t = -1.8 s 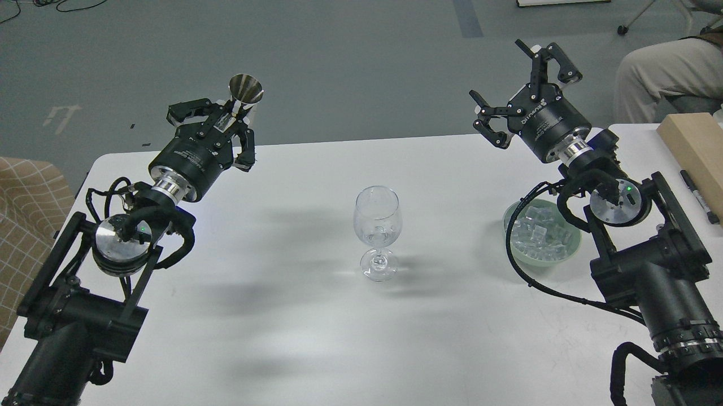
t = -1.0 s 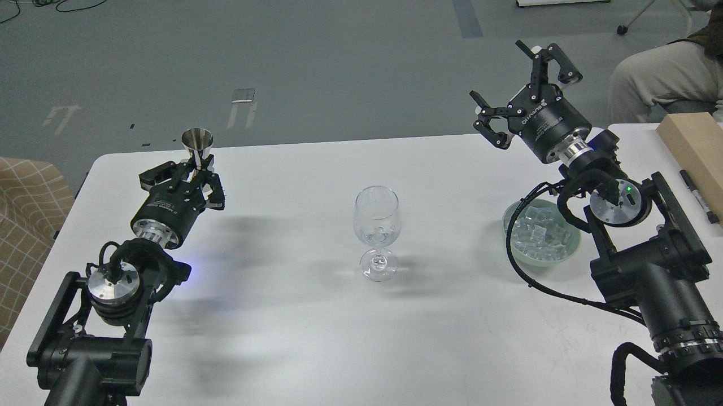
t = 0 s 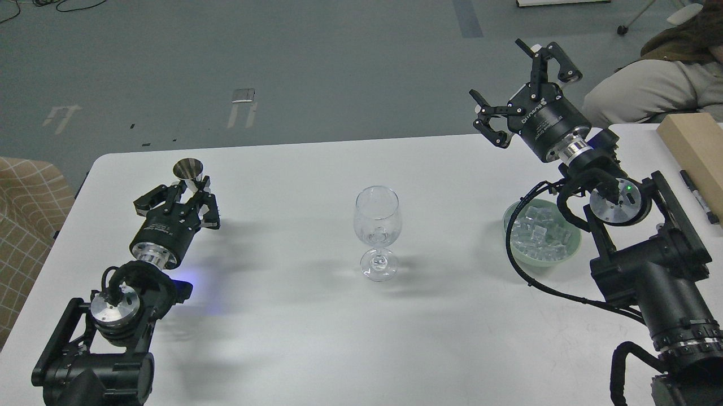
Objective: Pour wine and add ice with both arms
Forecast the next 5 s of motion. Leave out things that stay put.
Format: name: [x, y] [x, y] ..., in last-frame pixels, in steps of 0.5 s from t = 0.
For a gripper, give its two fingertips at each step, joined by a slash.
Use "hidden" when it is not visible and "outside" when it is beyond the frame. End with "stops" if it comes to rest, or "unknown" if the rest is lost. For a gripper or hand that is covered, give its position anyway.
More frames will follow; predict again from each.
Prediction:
steel jigger: [195, 189] [200, 195] [204, 200] [209, 207] stops
robot's left gripper: [188, 175]/[206, 179] [188, 178]/[210, 182] [188, 179]/[213, 183] [182, 180]/[219, 187] [175, 177]/[222, 186] [132, 137]/[187, 152] [88, 46]/[153, 85] outside outside/[214, 34] [185, 17]/[238, 67] [185, 27]/[237, 75]
robot's right gripper: [516, 45]/[474, 90] [516, 43]/[473, 89] [516, 43]/[474, 89] [516, 44]/[474, 89] [516, 43]/[474, 89] [516, 43]/[474, 89] [517, 33]/[473, 79] [515, 10]/[470, 59] outside/[474, 43] [520, 4]/[474, 53] [519, 5]/[474, 54]

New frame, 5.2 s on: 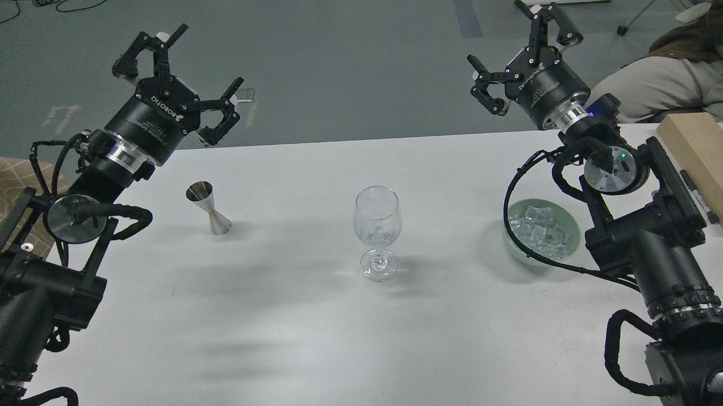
robot's right gripper: [506, 12]/[466, 62] [508, 41]/[497, 92] [521, 72]/[532, 114] [535, 93]/[559, 126] [533, 129]/[569, 147] [534, 151]/[574, 155] [544, 190]/[585, 181] [539, 212]/[577, 204] [535, 223]/[565, 216] [526, 232]/[553, 226] [526, 233]/[549, 228]

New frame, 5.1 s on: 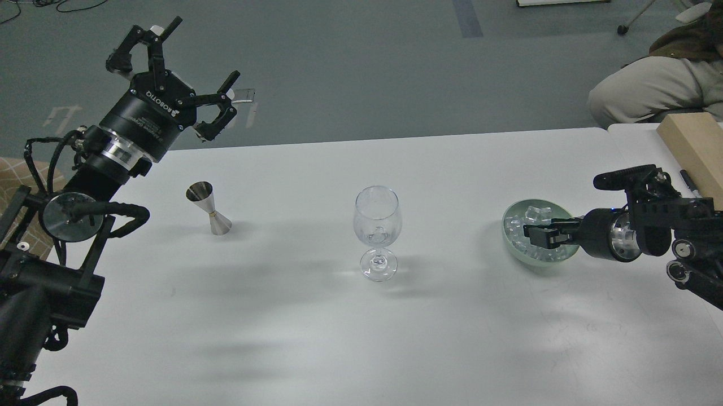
clear ice cube: [535, 235] [535, 235] [535, 233] [538, 226] [529, 183] [520, 139] [468, 80] [408, 73] [390, 92] [389, 123] [387, 153]
robot's right gripper: [525, 233]/[548, 228] [526, 239]/[546, 234] [531, 238]/[538, 236] [539, 237]/[539, 237] [528, 215]/[528, 215] [518, 155]/[518, 155] [458, 74]/[458, 74] [396, 87]/[396, 87] [385, 102]/[385, 102] [374, 143]/[374, 143] [381, 164]/[381, 164]

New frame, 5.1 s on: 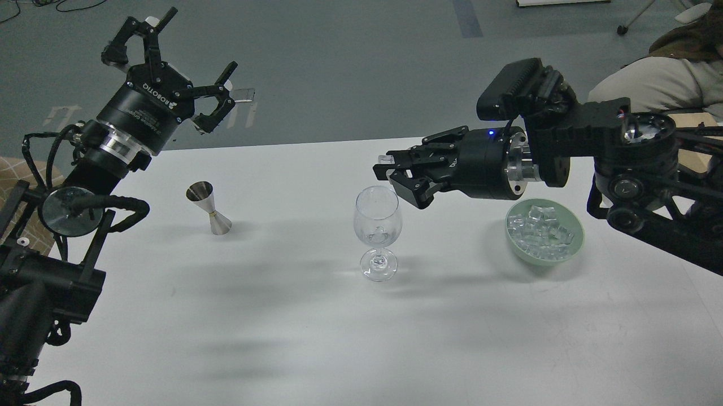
clear ice cube: [386, 160] [389, 169] [385, 176] [378, 181] [375, 182] [371, 189] [377, 232] stops
robot's left gripper: [175, 12]/[230, 61] [179, 8]/[235, 57] [179, 4]/[235, 54] [181, 4]/[237, 54] outside/[240, 50] outside/[240, 50] outside/[240, 50] outside/[243, 47] outside/[246, 49] outside/[244, 47] [192, 6]/[248, 53]
robot's right gripper: [382, 170]/[382, 170] [386, 181]/[386, 181] [379, 183]/[379, 183] [374, 191]/[374, 191] [372, 192]/[372, 192] [357, 205]/[382, 178] [352, 198]/[386, 164] [359, 82]/[396, 78] outside outside outside/[452, 11]

